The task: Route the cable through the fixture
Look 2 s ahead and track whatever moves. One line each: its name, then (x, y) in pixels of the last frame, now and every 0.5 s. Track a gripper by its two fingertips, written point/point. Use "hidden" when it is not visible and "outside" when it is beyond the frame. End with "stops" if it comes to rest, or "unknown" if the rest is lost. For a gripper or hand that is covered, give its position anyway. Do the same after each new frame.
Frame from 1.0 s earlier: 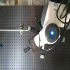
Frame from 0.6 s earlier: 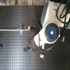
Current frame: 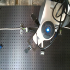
robot's right gripper: (42, 32)/(42, 31) (40, 32)/(40, 31) (40, 32)/(40, 31) (39, 31)/(40, 30) (38, 30)/(38, 30)

